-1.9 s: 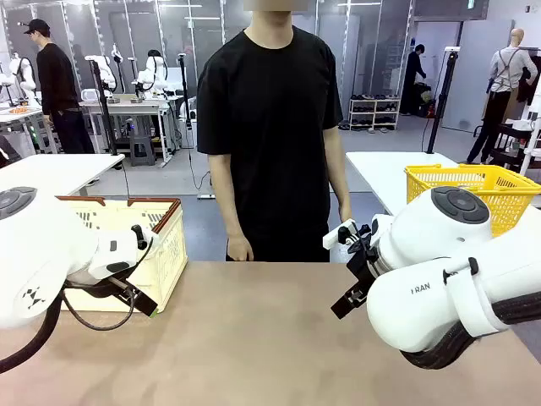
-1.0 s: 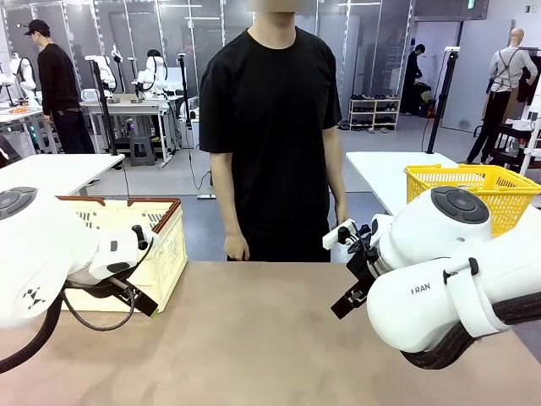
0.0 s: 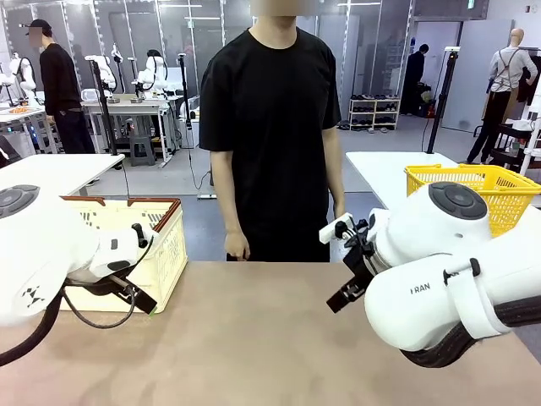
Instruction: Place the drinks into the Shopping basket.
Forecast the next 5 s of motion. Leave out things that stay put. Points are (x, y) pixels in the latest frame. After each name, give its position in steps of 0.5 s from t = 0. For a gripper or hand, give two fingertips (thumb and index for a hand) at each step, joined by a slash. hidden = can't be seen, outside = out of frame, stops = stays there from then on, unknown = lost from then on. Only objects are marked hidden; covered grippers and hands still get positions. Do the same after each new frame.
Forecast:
green and white soda can: hidden hidden hidden hidden hidden hidden hidden (390, 242) (419, 291) (430, 310) (430, 310)
hand on the left: (248, 257)/(241, 261) (249, 257)/(242, 261) (254, 256)/(249, 261) (346, 217)/(341, 230) (423, 190)/(427, 199) (435, 190)/(443, 199) (404, 208)/(414, 219) (385, 234)/(396, 247) (409, 287)/(423, 304) (376, 257)/(388, 267) (326, 246)/(331, 253)
hand on the right: (336, 228)/(340, 237) outside outside (341, 215)/(345, 226) outside outside outside (390, 217)/(397, 233) outside outside (365, 190)/(363, 204)
robot's left gripper: (152, 311)/(124, 292) (165, 261)/(128, 245) (171, 250)/(133, 234) (125, 281)/(89, 266) (98, 299)/(62, 287) stops
robot's right gripper: (362, 285)/(333, 306) (353, 229)/(315, 250) (354, 216)/(316, 240) (399, 245)/(362, 264) (420, 277)/(381, 287) (420, 281)/(380, 290) (419, 281)/(380, 290) (419, 281)/(380, 290) (419, 281)/(380, 290) (419, 281)/(380, 290) (427, 277)/(387, 288)

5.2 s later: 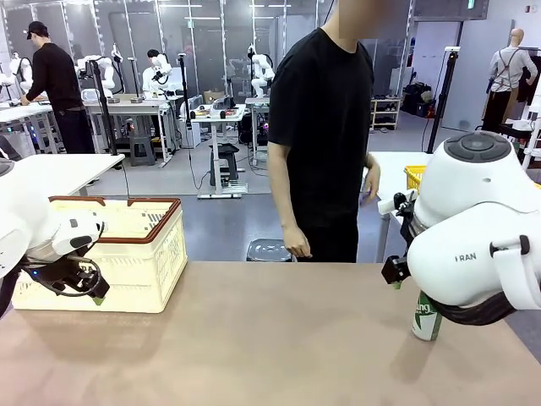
green and white soda can: (430, 310) (430, 310) (430, 310) (430, 310) (430, 310) (431, 310) (432, 308) (421, 298) (387, 286) (332, 297) (285, 307)
green and white soda can: hidden hidden hidden (389, 153) (323, 175) (287, 193) (281, 191) (285, 191) (288, 191) (287, 193) (281, 195)
hand on the left: (308, 250)/(309, 256) (314, 235)/(317, 243) (321, 221)/(324, 230) (326, 197)/(333, 207) (320, 169)/(333, 181) (285, 184)/(299, 194) (279, 184)/(293, 192) (283, 182)/(297, 193) (284, 181)/(299, 195) (284, 185)/(295, 199) (277, 188)/(287, 200)
hand on the right: (365, 190)/(363, 204) (385, 169)/(391, 176) (405, 147)/(418, 148) (394, 142)/(412, 146) (343, 171)/(357, 187) (314, 225)/(318, 234) (306, 227)/(311, 237) (308, 225)/(312, 235) (310, 225)/(314, 235) (309, 226)/(314, 237) outside
robot's right gripper: (437, 270)/(398, 283) (463, 267)/(423, 277) (458, 267)/(419, 275) (458, 280)/(419, 286) (453, 294)/(416, 298) (445, 295)/(418, 298) (434, 298)/(426, 299) (436, 293)/(414, 296) (398, 265)/(378, 272) (337, 279)/(320, 291) (285, 287)/(270, 302)

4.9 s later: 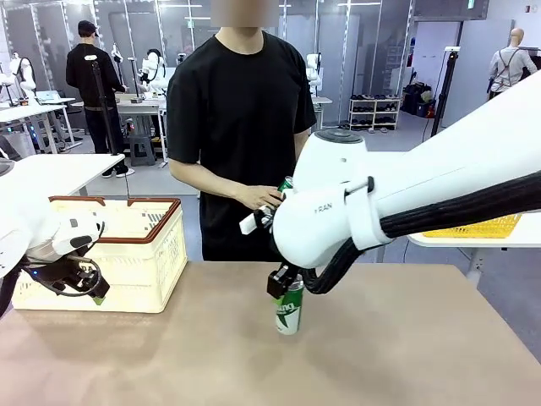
green and white soda can: (289, 305) (270, 314) stops
green and white soda can: (281, 195) hidden hidden hidden (283, 199) (284, 199) (284, 199) (284, 200) (284, 202) (283, 237) (283, 298)
hand on the left: (277, 188)/(287, 200) (277, 189)/(287, 203) (277, 189)/(287, 203) (277, 190)/(287, 204) (279, 191)/(288, 205) (280, 191)/(290, 206) (280, 191)/(290, 206) (279, 192)/(289, 206) (279, 195)/(289, 209) (282, 227)/(285, 240) (286, 277)/(281, 288)
robot's left gripper: (98, 302)/(62, 291) (98, 302)/(62, 291) (98, 302)/(62, 291) (98, 302)/(62, 291) (98, 302)/(62, 291) (98, 302)/(62, 291) (98, 302)/(62, 291) (98, 302)/(62, 291) (106, 303)/(70, 293) (180, 309)/(144, 301) (255, 277)/(221, 268)
robot's right gripper: (291, 286)/(276, 301) (272, 296)/(258, 310) (271, 294)/(255, 312) (279, 294)/(261, 319) (302, 285)/(287, 312) (382, 280)/(363, 302) (447, 288)/(414, 297) stops

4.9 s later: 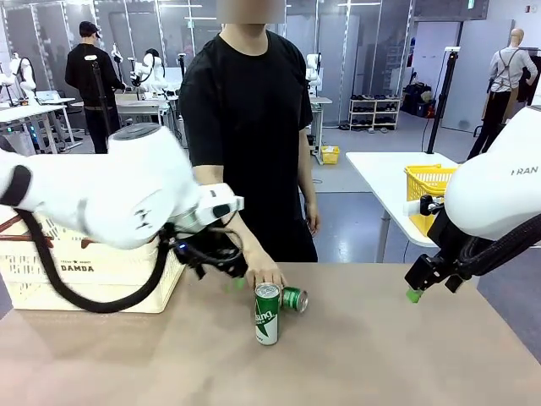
hand on the left: (286, 282)/(279, 293) (287, 255)/(289, 268) (289, 234)/(295, 248) (291, 240)/(290, 249) (292, 235)/(291, 243) (299, 212)/(305, 221) (307, 190)/(318, 199) (295, 186)/(308, 196) (270, 194)/(282, 204) (246, 202)/(256, 213) (254, 204)/(265, 215)
hand on the right: (309, 224)/(313, 234) (327, 217)/(332, 227) (357, 200)/(363, 208) (426, 159)/(436, 161) (441, 180)/(453, 187) (388, 174)/(399, 186) (335, 169)/(346, 185) (310, 179)/(319, 195) (304, 200)/(310, 213) (298, 222)/(301, 231) (300, 221)/(303, 230)
robot's left gripper: (243, 282)/(208, 273) (272, 282)/(239, 272) (226, 298)/(190, 283) (167, 319)/(130, 306) (191, 308)/(154, 296) (263, 288)/(228, 278) (295, 288)/(261, 276) (291, 290)/(258, 276) (290, 293)/(257, 279) (285, 310)/(252, 295) (285, 313)/(253, 298)

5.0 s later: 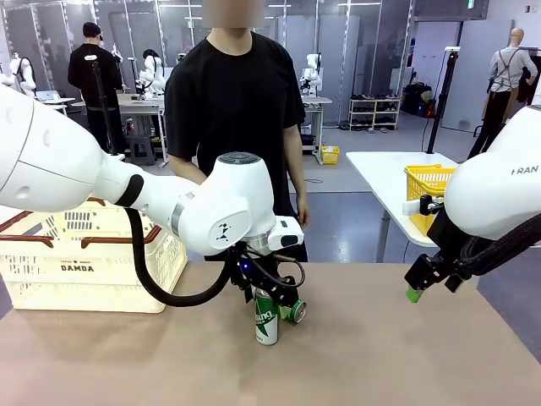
green and white soda can: (267, 314) (267, 314) (267, 314) (265, 310) (246, 280) (221, 239) (217, 237) (216, 236) (184, 209) (135, 183) (83, 176)
blue Pocari Sweat can: hidden (280, 214) (310, 208) (342, 202) (361, 200) (361, 214) (368, 209) (365, 203) (359, 206) (358, 205) (356, 201)
hand on the left: (254, 204)/(265, 215) (278, 206)/(288, 215) (309, 201)/(319, 210) (339, 194)/(350, 205) (351, 197)/(362, 209) (313, 232)/(311, 241) (269, 241)/(264, 248) (244, 247)/(238, 253) (242, 251)/(235, 255) stops
hand on the right: (300, 221)/(303, 230) (309, 214)/(312, 223) (329, 213)/(331, 222) (353, 199)/(351, 214) (358, 189)/(361, 213) (358, 206)/(364, 225) (380, 203)/(370, 221) (380, 196)/(369, 215) (370, 200)/(364, 218) (366, 197)/(363, 217) (362, 191)/(360, 213)
robot's left gripper: (285, 313)/(253, 298) (285, 313)/(257, 300) (276, 311)/(266, 306) (279, 313)/(260, 303) (260, 278)/(240, 269) (230, 231)/(208, 223) (228, 231)/(206, 223) (229, 231)/(207, 224) (206, 207)/(184, 201) (144, 175)/(121, 172) (87, 169)/(62, 168)

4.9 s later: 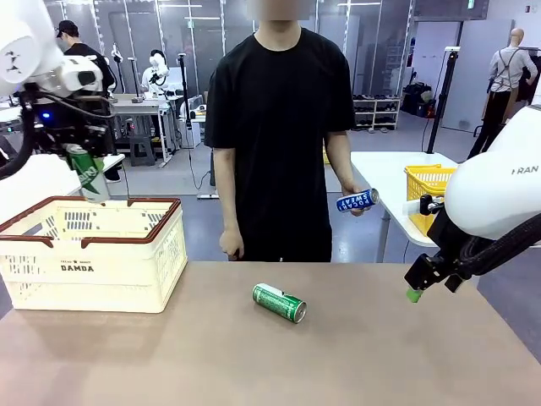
green and white soda can: (89, 174) (57, 184) (61, 188) (63, 196) (62, 218) (61, 238) (62, 251) (64, 256) (67, 259) (70, 262) (70, 263)
blue Pocari Sweat can: (358, 200) (351, 201) (349, 202) (348, 202) (345, 203) stops
hand on the right: (363, 192)/(360, 214) (359, 188)/(362, 208) (349, 190)/(359, 209) (341, 192)/(357, 210) (338, 193)/(354, 210) stops
robot's left gripper: (97, 168)/(73, 167) (67, 175)/(42, 177) (70, 178)/(45, 180) (75, 188)/(51, 190) (72, 212)/(50, 213) (72, 234)/(52, 233) (71, 241)/(52, 240) (75, 250)/(56, 250) (78, 256)/(60, 256) (80, 257)/(62, 257) (84, 255)/(54, 254)

